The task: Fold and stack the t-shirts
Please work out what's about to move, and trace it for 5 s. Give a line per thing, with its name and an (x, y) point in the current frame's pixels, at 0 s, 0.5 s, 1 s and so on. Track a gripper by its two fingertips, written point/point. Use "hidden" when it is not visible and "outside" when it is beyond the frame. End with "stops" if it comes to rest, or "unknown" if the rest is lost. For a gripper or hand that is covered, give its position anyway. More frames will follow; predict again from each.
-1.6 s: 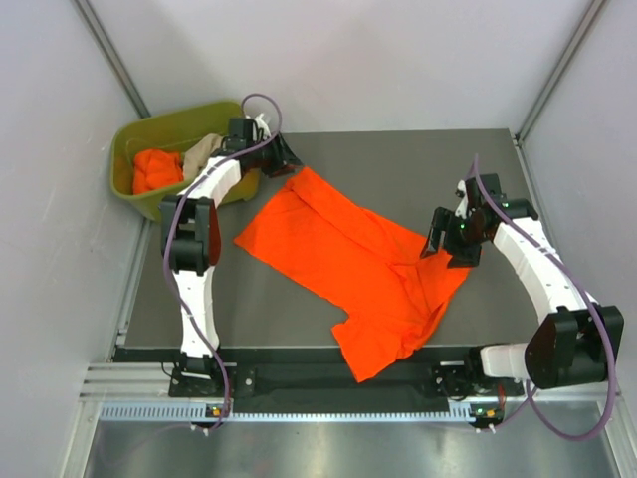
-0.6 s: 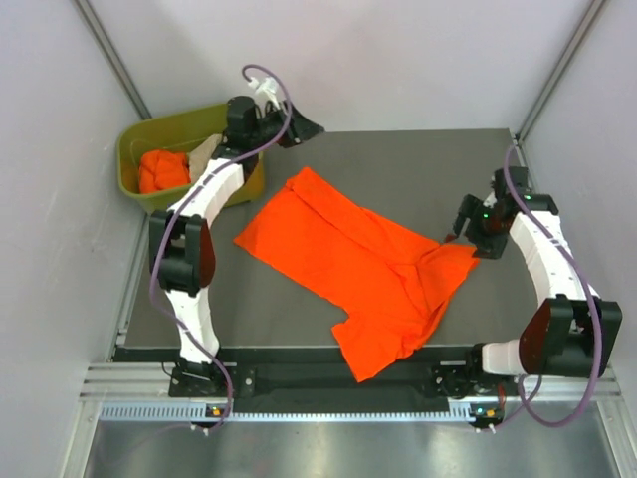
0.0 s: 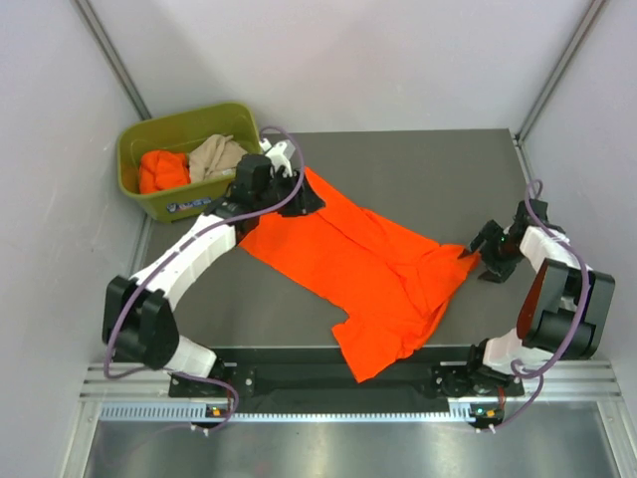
orange t-shirt: (358, 267) (378, 256) (398, 246) (410, 239) stops
robot's left gripper: (314, 204)/(324, 204) (296, 215)/(308, 215) (288, 218)/(301, 217) (286, 241)/(303, 239) (282, 272)/(297, 269) (281, 270)/(296, 266) (305, 216)/(318, 213) (309, 218)/(322, 214) (309, 219)/(322, 215) (306, 220)/(317, 216) (305, 215)/(317, 211)
robot's right gripper: (461, 258)/(480, 276) (477, 254)/(477, 254) (500, 177)/(501, 178) (498, 193)/(530, 209) (476, 284)/(493, 303) (496, 288)/(508, 306) (499, 198)/(520, 215) (497, 181)/(508, 189) (481, 208)/(506, 222) (479, 221)/(497, 230) (479, 229)/(485, 232)

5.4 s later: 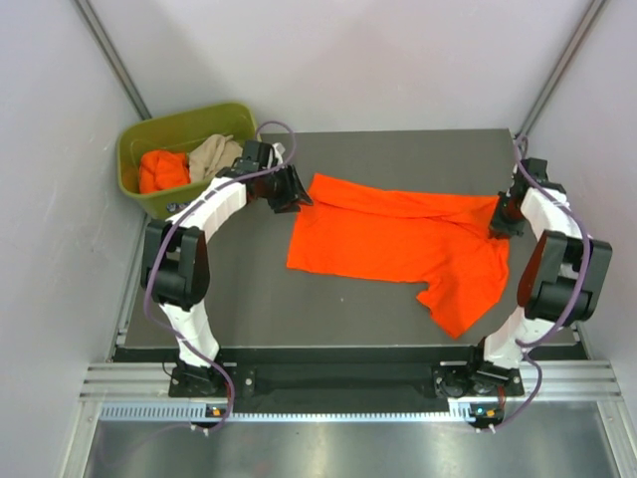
robot's left gripper: (301, 209)/(312, 203) (303, 198)/(316, 192) (310, 176)/(322, 173) (311, 179)/(325, 177) (318, 177)/(318, 177) (302, 169)/(306, 168) (291, 172)/(315, 169) (305, 172)/(317, 170) (311, 186)/(323, 183) stops
robot's right gripper: (492, 238)/(494, 238) (490, 209)/(518, 221) (503, 202)/(524, 212) (507, 202)/(526, 212) (510, 201)/(511, 201) (497, 179)/(502, 182) (502, 178)/(528, 189) (468, 181)/(479, 184) (447, 199)/(461, 203) (453, 204)/(456, 206) (456, 203)/(459, 204)

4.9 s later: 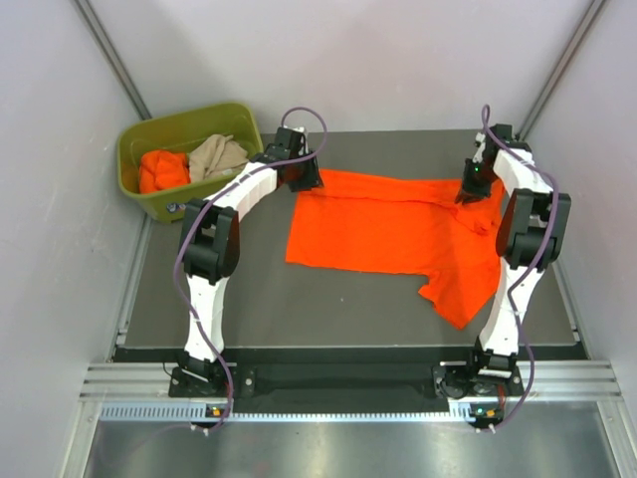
robot's left gripper: (311, 189)/(322, 186) (312, 190)/(322, 187) (315, 193)/(326, 191) (322, 201)/(333, 198) (322, 201)/(332, 198) (321, 201)/(332, 199) (321, 201)/(332, 199) (321, 201)/(332, 199) (320, 206)/(330, 203) (320, 206)/(331, 203) (318, 190)/(329, 187)
robot's right gripper: (456, 202)/(460, 203) (435, 219)/(445, 223) (470, 208)/(485, 220) (479, 228)/(488, 236) (478, 232)/(487, 241) (481, 240)/(488, 246) (481, 238)/(487, 243) (484, 236)/(484, 236) (483, 242)/(483, 242) (480, 252)/(480, 253) (501, 190)/(513, 201)

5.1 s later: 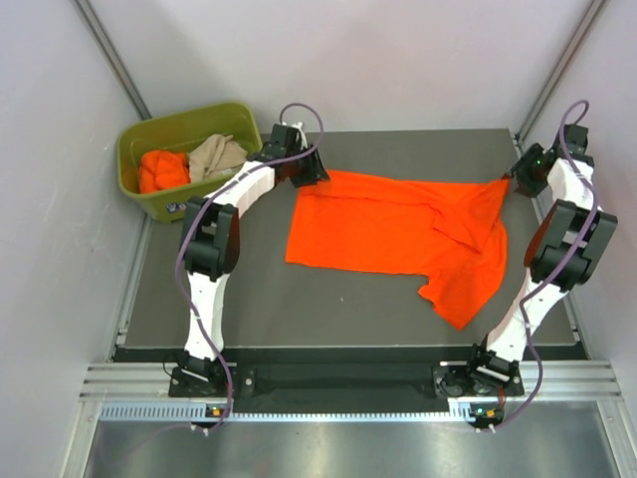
robot's left gripper: (318, 183)/(329, 179) (320, 179)/(331, 175) (316, 178)/(326, 173) (313, 179)/(327, 173) (311, 187)/(327, 181) (290, 241)/(309, 237) (284, 259)/(302, 254) (279, 261)/(297, 256) stops
robot's right gripper: (503, 180)/(515, 191) (501, 180)/(506, 185) (513, 186)/(514, 186) (511, 173)/(526, 186) (471, 179)/(494, 190) (449, 247)/(469, 258) (469, 281)/(487, 304) (475, 304)/(490, 321) (483, 296)/(495, 308) (486, 297)/(487, 298) (487, 295)/(487, 295)

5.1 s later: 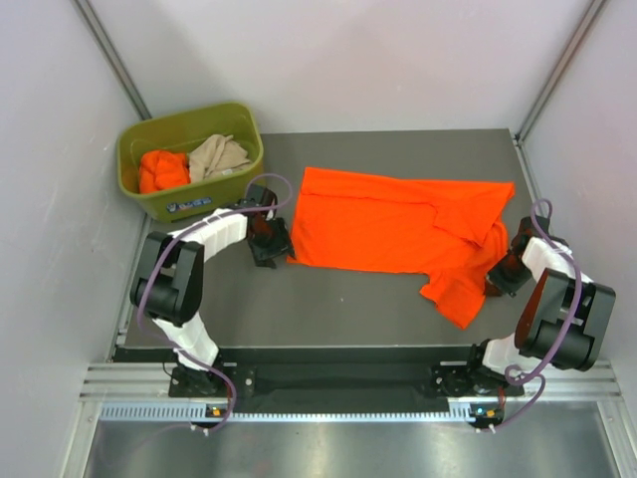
orange t-shirt: (410, 233) (410, 233) (410, 233) (410, 233) (406, 239) (407, 224) (409, 217) (408, 214) stops
robot's left gripper: (276, 266)/(294, 258) (286, 258)/(295, 253) (281, 264)/(294, 257) (288, 261)/(288, 261) (279, 266)/(279, 266) (289, 226)/(289, 226) (295, 205)/(295, 205) (295, 201)/(295, 201) (297, 196)/(297, 196) (289, 197)/(301, 192) (277, 214)/(289, 210)
robot's right gripper: (487, 295)/(488, 295) (488, 295)/(488, 295) (488, 295)/(488, 295) (493, 293)/(494, 293) (495, 298)/(495, 298) (502, 250)/(502, 251) (499, 226)/(499, 227) (495, 212)/(495, 213) (492, 209)/(492, 209) (491, 201)/(501, 210) (489, 206)/(510, 222)

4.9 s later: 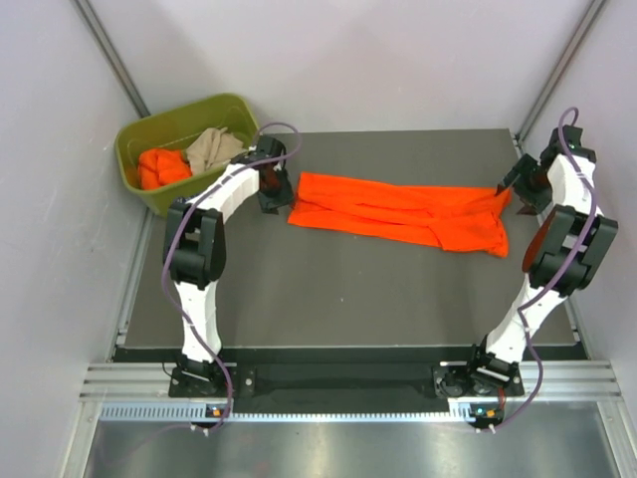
robot's left gripper: (278, 212)/(292, 208) (289, 213)/(300, 210) (294, 218)/(305, 216) (295, 219)/(306, 217) (295, 219)/(306, 217) (294, 220)/(305, 218) (296, 216)/(307, 214) (290, 223)/(306, 222) stops
robot's right gripper: (496, 197)/(517, 213) (462, 238)/(470, 246) (458, 242)/(469, 254) (463, 244)/(465, 247) (465, 217)/(465, 218) (459, 174)/(472, 190) (468, 219)/(482, 228) (484, 238)/(502, 258) (483, 240)/(491, 261) (499, 245)/(505, 266) (499, 250)/(501, 260)

